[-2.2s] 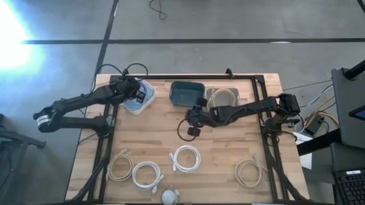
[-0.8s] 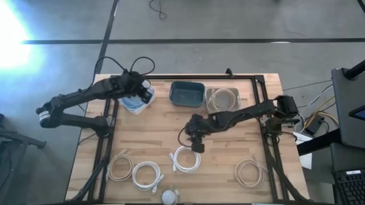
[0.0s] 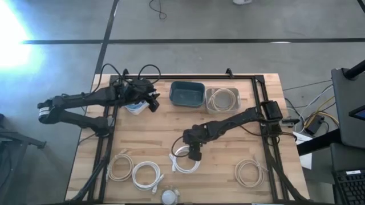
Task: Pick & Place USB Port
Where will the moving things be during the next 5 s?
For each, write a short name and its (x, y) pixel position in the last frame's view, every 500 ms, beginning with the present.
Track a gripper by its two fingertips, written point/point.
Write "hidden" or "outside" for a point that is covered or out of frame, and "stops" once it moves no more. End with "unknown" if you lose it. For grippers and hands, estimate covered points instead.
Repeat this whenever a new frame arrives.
white coiled cable: (185, 159) (185, 160) (185, 154) (184, 134) (183, 102) (186, 87) (186, 80) (188, 82) (191, 87) stops
robot's left gripper: (155, 89)/(159, 93) (155, 89)/(159, 93) (154, 92)/(157, 97) (153, 94)/(156, 98) (155, 92)/(159, 96) (155, 92)/(158, 96) (155, 92)/(158, 96) (155, 93)/(158, 97) (155, 95)/(158, 99) (162, 122)/(162, 127) (153, 152)/(152, 157)
robot's right gripper: (189, 150)/(190, 146) (189, 151)/(189, 146) (188, 151)/(188, 146) (187, 128)/(187, 127) (187, 84)/(187, 83) (194, 79)/(195, 78) (195, 72)/(196, 71) (197, 77)/(198, 77) (196, 79)/(199, 77) (193, 86)/(196, 83) (186, 102)/(188, 98)

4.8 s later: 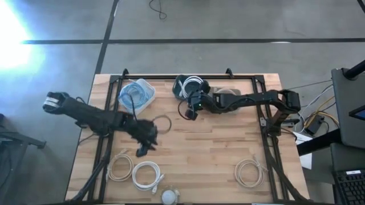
white coiled cable: (147, 177) (147, 177) (148, 176) (149, 172) (163, 136) (170, 126) (173, 123) (176, 119) (180, 108) (184, 97) (188, 89)
robot's left gripper: (157, 144)/(156, 149) (150, 157)/(150, 161) (149, 162)/(149, 167) (151, 159)/(151, 159) (160, 126)/(160, 127) (169, 118)/(169, 118) (172, 112)/(172, 113) (173, 112)/(173, 112) (172, 113)/(173, 114) (171, 110)/(174, 116) (170, 110)/(174, 116)
robot's right gripper: (187, 100)/(190, 95) (186, 103)/(188, 98) (186, 103)/(188, 98) (184, 108)/(186, 104) (177, 117)/(178, 113) (177, 120)/(178, 116) (180, 119)/(181, 115) (180, 118)/(181, 117) (179, 113)/(179, 113) (184, 99)/(184, 99) (188, 83)/(188, 83)

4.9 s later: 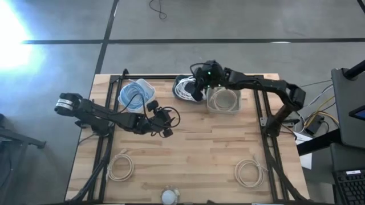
beige coiled cable: (250, 173) (250, 173) (250, 173) (250, 173) (250, 173) (250, 173) (250, 173) (250, 174) (247, 175) (238, 178) (217, 142)
robot's right gripper: (189, 85)/(189, 85) (190, 82)/(190, 82) (190, 82)/(191, 79) (196, 80)/(198, 75) (200, 103)/(202, 98) (223, 132)/(224, 127) (249, 160)/(250, 156) (249, 165)/(248, 161) (249, 167)/(249, 163) (236, 166)/(236, 166) (213, 127)/(213, 127)

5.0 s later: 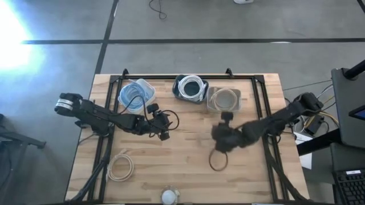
beige coiled cable: (217, 142) (216, 101) (222, 100) stops
beige coiled cable: (120, 167) (120, 167) (120, 167) (120, 167) (120, 167) (120, 167) (120, 167) (120, 167) (121, 167) (125, 168) (141, 158)
robot's left gripper: (169, 114)/(172, 121) (169, 114)/(172, 121) (170, 114)/(172, 121) (170, 114)/(173, 121) (170, 115)/(173, 122) (170, 115)/(173, 122) (170, 115)/(173, 122) (159, 118)/(160, 126) (131, 146)/(132, 153) (131, 155)/(131, 162) (143, 149)/(143, 150)
robot's right gripper: (213, 127)/(213, 127) (223, 93)/(224, 93) (235, 91)/(236, 90) (228, 90)/(228, 89) (228, 91)/(228, 90) (226, 91)/(226, 91) (226, 91)/(228, 88) (214, 99)/(217, 95) (211, 105)/(213, 102) (212, 107)/(214, 103) (201, 102)/(203, 99)

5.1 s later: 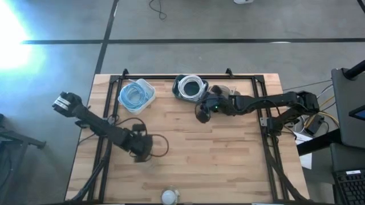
beige coiled cable: (145, 156) (169, 124) (170, 119) (172, 117) (176, 116) (187, 111) (197, 106) (205, 103) (212, 101) (218, 99) (222, 98)
robot's left gripper: (147, 144)/(147, 145) (163, 114)/(164, 115) (162, 109)/(163, 109) (168, 106)/(169, 107) (172, 110)/(172, 111) (174, 111)/(176, 113) (172, 107)/(176, 113) (163, 101)/(167, 105) stops
robot's right gripper: (197, 102)/(199, 100) (180, 117)/(181, 114) (180, 114)/(182, 108) (178, 112)/(180, 105) (183, 109)/(185, 104) (185, 108)/(185, 107) (192, 106)/(193, 105) (221, 89)/(221, 88) (227, 95)/(228, 94) (227, 96)/(229, 93) (226, 91)/(229, 86)

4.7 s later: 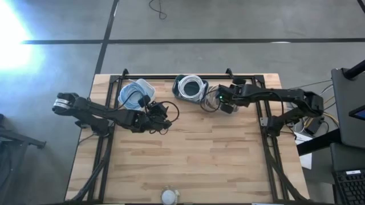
robot's left gripper: (163, 101)/(167, 106) (161, 100)/(165, 104) (146, 100)/(149, 105) (144, 107)/(146, 112) (139, 105)/(141, 111) (141, 109)/(143, 114) stops
robot's right gripper: (228, 95)/(229, 91) (225, 93)/(228, 88) (228, 99)/(231, 94) (229, 105)/(230, 102) (233, 107)/(234, 105) (231, 114)/(231, 112) stops

